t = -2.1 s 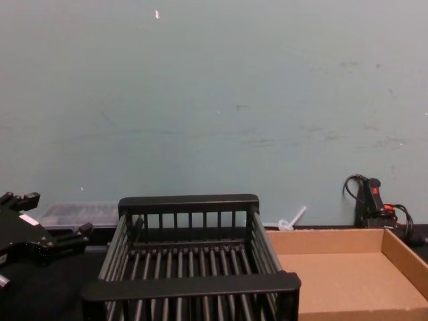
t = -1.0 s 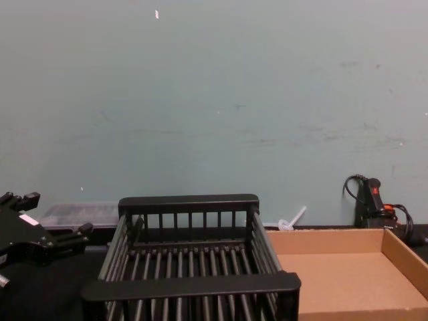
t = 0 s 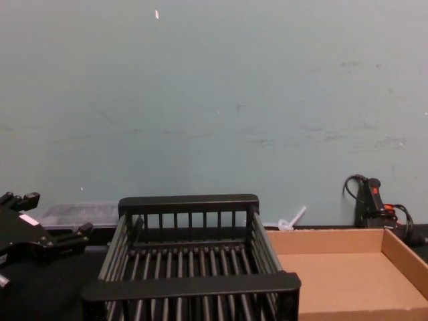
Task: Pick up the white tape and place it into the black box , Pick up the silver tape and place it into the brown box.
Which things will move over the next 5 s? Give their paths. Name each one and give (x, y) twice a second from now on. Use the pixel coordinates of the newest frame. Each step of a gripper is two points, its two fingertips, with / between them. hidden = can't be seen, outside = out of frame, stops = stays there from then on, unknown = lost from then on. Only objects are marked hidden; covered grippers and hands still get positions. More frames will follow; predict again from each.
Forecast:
white tape roll: hidden hidden hidden hidden hidden hidden hidden (364, 260) (316, 236) (276, 226) (244, 224)
right gripper: outside outside outside outside outside outside outside (377, 240)/(385, 234) (330, 217)/(337, 211) (290, 207)/(298, 202) (258, 205)/(266, 200)

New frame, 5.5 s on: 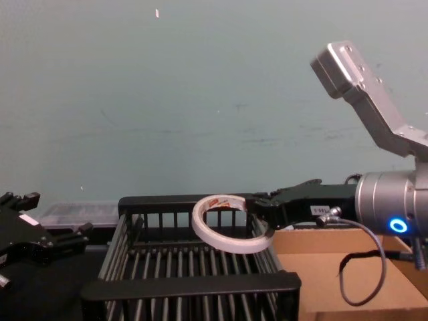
white tape roll: (233, 224) (234, 250) (231, 297) stops
right gripper: (247, 205)/(254, 200) (245, 207)/(255, 199) (235, 212)/(263, 195) (230, 214)/(269, 192) (251, 211)/(289, 187) (299, 227)/(343, 202) (332, 308)/(372, 268) (351, 320)/(395, 320) outside outside outside

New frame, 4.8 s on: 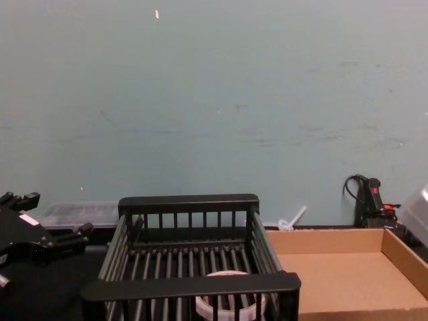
silver tape roll: hidden hidden hidden hidden hidden hidden (349, 320) (360, 282) (362, 266) (362, 259) (362, 286)
right gripper: outside outside outside outside outside outside (350, 318)/(361, 308) (361, 269)/(372, 261) (364, 251)/(375, 244) (364, 245)/(375, 239) (357, 247)/(379, 237)

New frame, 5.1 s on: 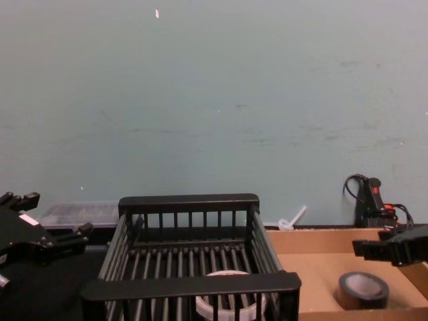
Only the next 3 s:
right gripper: (355, 248)/(381, 237) (346, 251)/(389, 233) (356, 225)/(403, 209) (378, 197)/(427, 204) (384, 205)/(427, 213) stops

